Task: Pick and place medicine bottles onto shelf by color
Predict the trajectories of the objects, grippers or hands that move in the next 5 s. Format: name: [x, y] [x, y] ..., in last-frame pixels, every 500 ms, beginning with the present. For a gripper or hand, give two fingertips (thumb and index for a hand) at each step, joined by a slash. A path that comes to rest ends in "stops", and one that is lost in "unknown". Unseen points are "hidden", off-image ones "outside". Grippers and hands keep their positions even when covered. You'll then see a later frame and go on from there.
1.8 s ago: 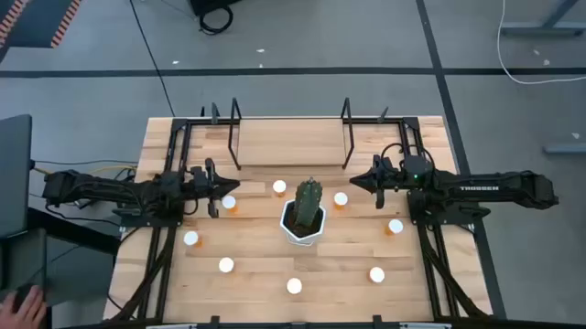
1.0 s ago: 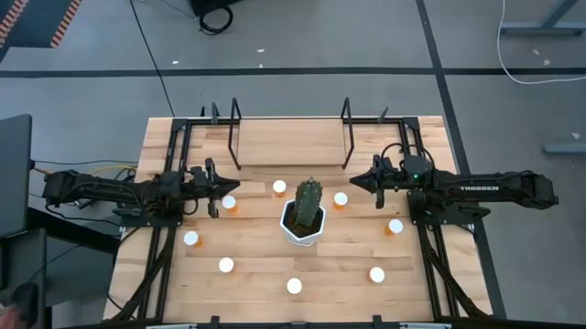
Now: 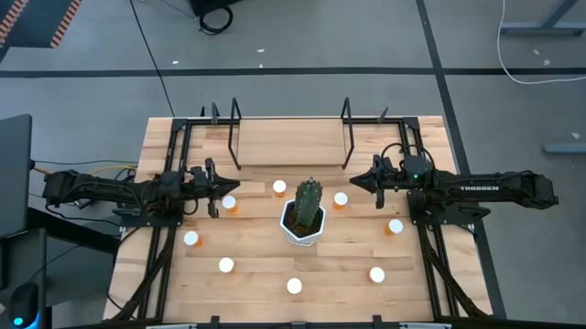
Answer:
robot's left gripper: [240, 182]/[241, 184] [240, 182]/[241, 184] [245, 180]/[245, 182] [255, 167]/[256, 169] [240, 130]/[239, 131] [230, 117]/[230, 119] [243, 132]/[245, 138] [232, 160]/[241, 174] [225, 185]/[231, 199] [218, 192]/[225, 209] [226, 193]/[234, 212]
robot's right gripper: [349, 180]/[349, 179] [349, 180]/[349, 179] [349, 180]/[349, 179] [349, 180]/[349, 179] [349, 180]/[349, 179] [349, 178]/[349, 177] [349, 174]/[349, 174] [352, 153]/[351, 153] [348, 155]/[350, 152] [348, 162]/[354, 153] [348, 161]/[354, 152]

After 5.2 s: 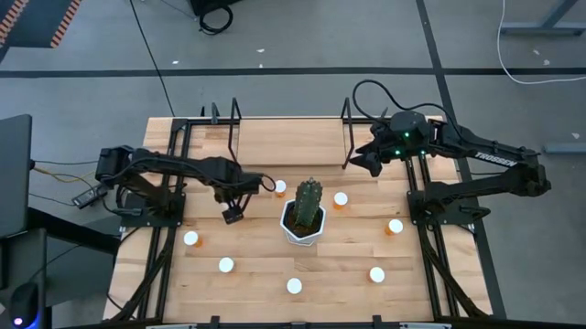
robot's left gripper: [224, 195]/[231, 213] [223, 197]/[230, 215] [226, 196]/[233, 214] [227, 199]/[232, 211] [239, 189]/[242, 203] [253, 169]/[255, 180] [268, 172]/[271, 190] [280, 176]/[279, 195] [282, 178]/[280, 197] stops

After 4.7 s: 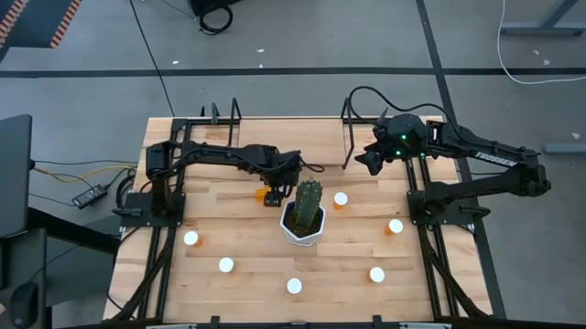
hand on the left: outside outside outside outside [244, 327]/[227, 312] [234, 319]/[223, 301] [222, 309]/[218, 286] [224, 307]/[220, 284] [226, 306]/[221, 283] [226, 306]/[220, 282] [231, 313]/[221, 288]
robot's left gripper: [282, 180]/[281, 197] [282, 182]/[281, 194] [275, 183]/[273, 194] [271, 167]/[271, 179] [262, 143]/[262, 154] [252, 118]/[255, 129] [253, 113]/[256, 124] [254, 117]/[256, 128] [252, 116]/[254, 128] stops

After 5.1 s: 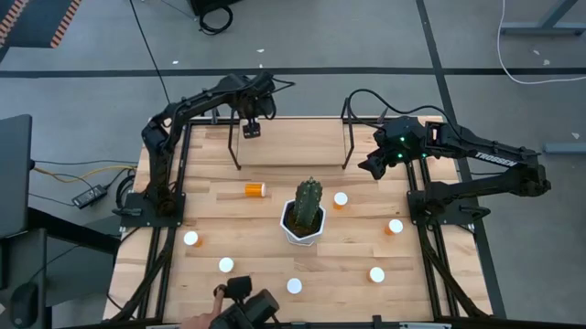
orange pill bottle with white cap: [255, 190] [255, 189] [255, 189] [255, 189] [255, 190] [255, 190] [256, 190] [254, 190] [256, 183] [265, 165] [276, 145]
robot's left gripper: [252, 113]/[254, 130] [258, 131]/[260, 149] [257, 164]/[256, 182] [247, 179]/[247, 197] [247, 181]/[248, 199] [252, 180]/[251, 196] [253, 183]/[253, 199] [253, 186]/[253, 196] [250, 186]/[250, 195] [262, 164]/[264, 174] [275, 142]/[278, 152]
robot's right gripper: [358, 166]/[367, 158] [358, 167]/[366, 159] [358, 168]/[366, 159] [363, 173]/[372, 164] [364, 174]/[373, 164] [364, 173]/[373, 164] [364, 174]/[373, 165] [364, 175]/[373, 165] [364, 175]/[373, 166] [347, 158]/[352, 148] [327, 121]/[335, 109]

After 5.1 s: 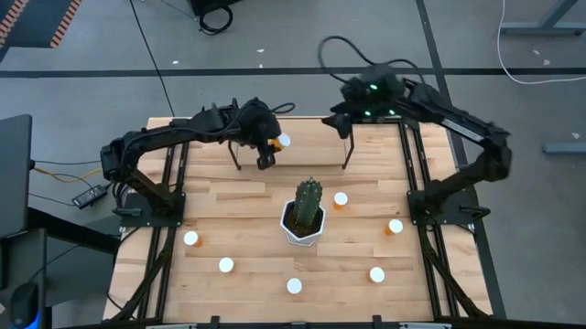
orange pill bottle with white cap: [279, 142] [283, 132] [285, 133] [287, 133] [289, 134] [300, 127] [311, 120] hidden hidden hidden hidden
hand on the right: outside outside outside outside outside outside outside [370, 324]/[382, 310] [363, 312]/[372, 296] [361, 304]/[368, 286] [362, 300]/[368, 282]
robot's left gripper: [278, 137]/[280, 148] [282, 129]/[285, 140] [285, 130]/[288, 141] [290, 132]/[293, 144] [291, 131]/[294, 143] [290, 129]/[294, 143] [275, 127]/[279, 140] [262, 126]/[267, 138] [253, 130]/[259, 142] [252, 131]/[258, 143] [253, 135]/[258, 146]
robot's right gripper: [321, 122]/[329, 112] [296, 132]/[304, 122] [284, 136]/[295, 126] [285, 134]/[296, 124] [288, 136]/[297, 126] [290, 134]/[297, 126] [309, 120]/[317, 112] [321, 115]/[328, 107] [324, 124]/[328, 114] stops

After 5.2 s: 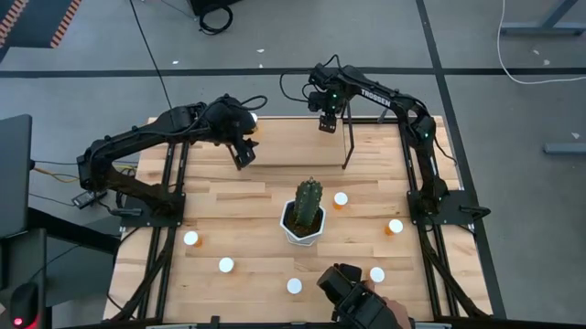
hand on the right: [362, 300]/[368, 281] [363, 302]/[369, 283] [363, 302]/[370, 281] [363, 303]/[374, 284] [368, 309]/[380, 290] [375, 322]/[389, 305] outside outside outside outside outside
robot's left gripper: [253, 134]/[258, 144] [254, 134]/[258, 145] [254, 134]/[258, 145] [253, 134]/[258, 145] [253, 134]/[259, 145] [240, 142]/[245, 153] [223, 161]/[229, 169] [223, 179]/[230, 186] [215, 185]/[221, 194] [204, 196]/[211, 215] [207, 209]/[211, 230]
robot's right gripper: [324, 125]/[326, 115] [326, 129]/[329, 119] [326, 129]/[329, 118] [328, 131]/[332, 117] [329, 123]/[334, 107] [323, 108]/[331, 92] [333, 107]/[344, 92] [361, 120]/[373, 105] [374, 131]/[386, 116] [376, 126]/[389, 111] [376, 127]/[389, 111]

